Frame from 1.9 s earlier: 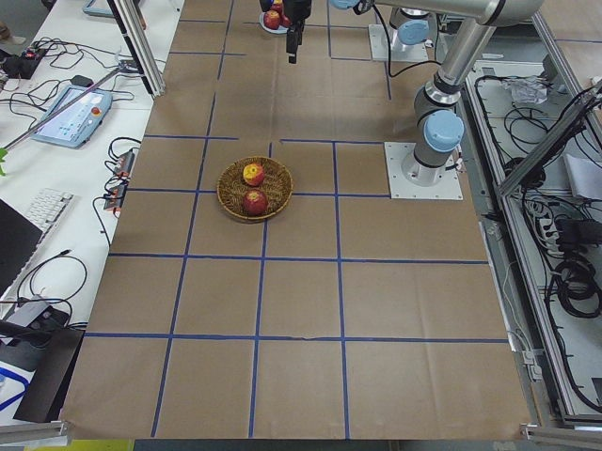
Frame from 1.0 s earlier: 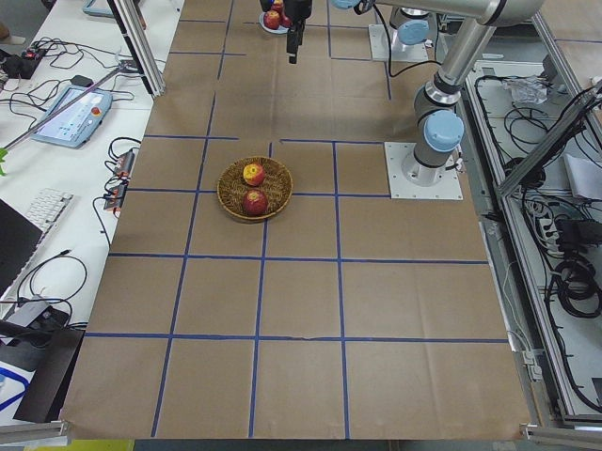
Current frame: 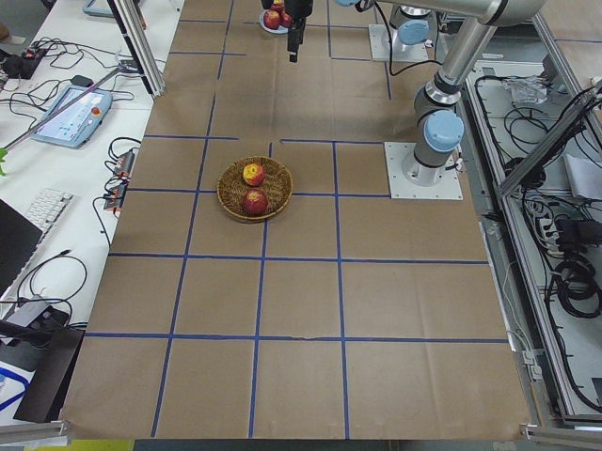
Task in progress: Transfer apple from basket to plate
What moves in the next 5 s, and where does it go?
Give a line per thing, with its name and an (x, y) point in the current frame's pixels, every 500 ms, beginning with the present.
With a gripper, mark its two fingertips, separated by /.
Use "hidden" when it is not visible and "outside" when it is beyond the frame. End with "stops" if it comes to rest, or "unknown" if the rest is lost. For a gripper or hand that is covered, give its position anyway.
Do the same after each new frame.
red-yellow apple: (253, 174) (253, 174) (253, 174) (253, 174) (253, 174) (253, 174) (253, 174) (253, 167) (256, 124) (263, 100) (267, 86)
robot's left gripper: (293, 63)/(299, 46) (285, 83)/(291, 66) (265, 126)/(275, 108) (248, 158)/(260, 139) (245, 174)/(257, 156) (249, 183)/(259, 164) (251, 187)/(259, 171) (250, 179)/(256, 167) (257, 132)/(261, 121) (266, 101)/(268, 91) (268, 92)/(270, 83)

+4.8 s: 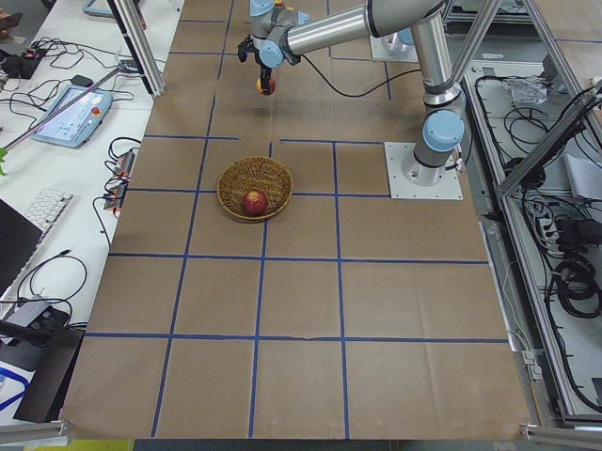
red-yellow apple: (266, 86) (267, 86) (268, 87) (268, 87) (268, 87) (268, 87) (268, 87) (268, 87) (268, 87) (265, 80) (261, 66)
robot's left gripper: (267, 93)/(269, 84) (269, 92)/(271, 83) (269, 95)/(271, 85) (269, 96)/(272, 86) (265, 87)/(268, 73) (266, 73)/(271, 57) (277, 78)/(284, 60) (281, 77)/(287, 59) (284, 74)/(291, 55) (285, 71)/(294, 53) (285, 68)/(294, 50)
robot's right gripper: outside outside outside outside outside outside (275, 19)/(277, 5) (264, 64)/(266, 50) (262, 91)/(265, 77) (269, 98)/(271, 83) (266, 94)/(268, 85)

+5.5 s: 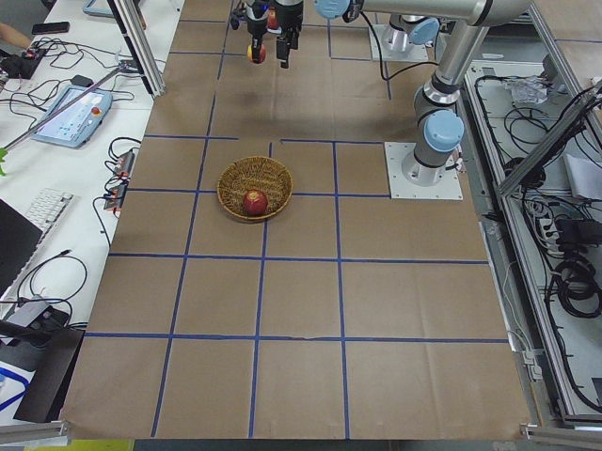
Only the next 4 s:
robot's right gripper: (257, 60)/(259, 52) (268, 19)/(268, 11) (284, 3)/outside (284, 2)/outside (281, 5)/outside (281, 8)/(279, 1) (279, 4)/outside outside outside

